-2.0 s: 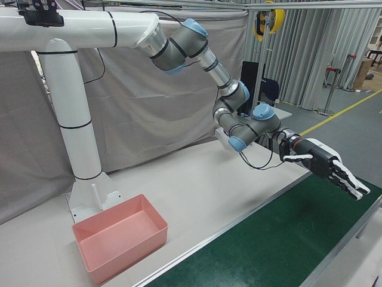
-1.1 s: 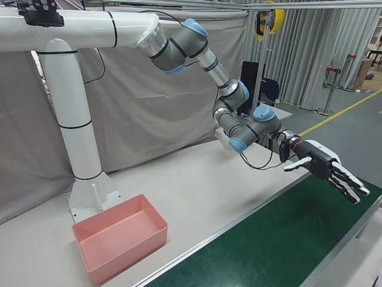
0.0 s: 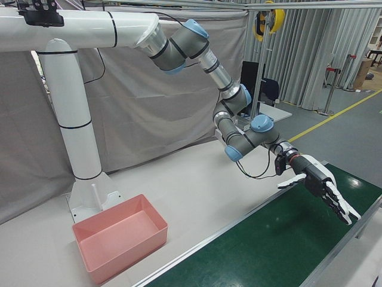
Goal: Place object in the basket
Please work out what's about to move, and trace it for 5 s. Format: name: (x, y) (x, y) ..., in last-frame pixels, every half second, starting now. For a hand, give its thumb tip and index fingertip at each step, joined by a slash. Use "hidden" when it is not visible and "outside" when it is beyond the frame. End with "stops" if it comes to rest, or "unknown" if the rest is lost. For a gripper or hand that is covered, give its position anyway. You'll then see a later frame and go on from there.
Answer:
five-fingered robot hand: (278, 187)/(349, 224) (279, 187)/(349, 224) (281, 190)/(349, 223) (283, 193)/(348, 223) (286, 197)/(348, 223) (289, 198)/(348, 223) (287, 197)/(348, 223) (284, 195)/(346, 222) (285, 195)/(336, 217) (286, 194)/(326, 211) (286, 194)/(324, 210)

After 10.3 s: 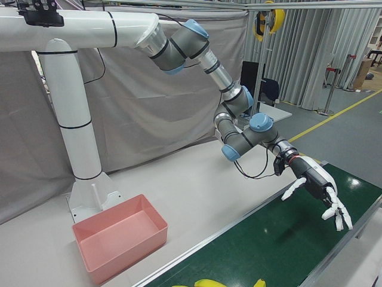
bunch of yellow bananas: (217, 286) (224, 286) (231, 286) (238, 286) (245, 282) (251, 278) (257, 274) (259, 274) (257, 272) (254, 270) (249, 257)
five-fingered robot hand: (282, 200)/(323, 219) (279, 200)/(330, 223) (268, 205)/(322, 229) (256, 215)/(311, 239) (256, 231)/(302, 255) (259, 247)/(308, 272) (263, 260)/(317, 286) (267, 261)/(319, 286) (270, 258)/(303, 272) (274, 255)/(288, 256) (272, 237)/(274, 231)

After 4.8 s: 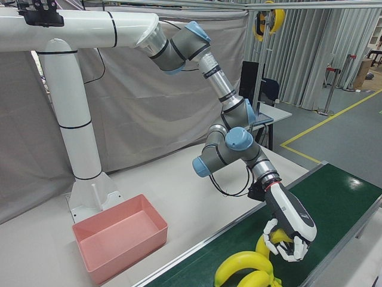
bunch of yellow bananas: (252, 269) (245, 243) (238, 217) (221, 196) (194, 181) (174, 179) (161, 192) (147, 204) (140, 211) (140, 213) (139, 215)
five-fingered robot hand: (276, 253)/(279, 247) (266, 218)/(268, 212) (256, 183)/(258, 177) (235, 159)/(233, 158) (201, 146)/(193, 155) (175, 141)/(166, 155) (155, 147)/(154, 161) (135, 152)/(141, 166) (128, 149)/(138, 169) (136, 137)/(147, 170) (143, 125)/(156, 170)

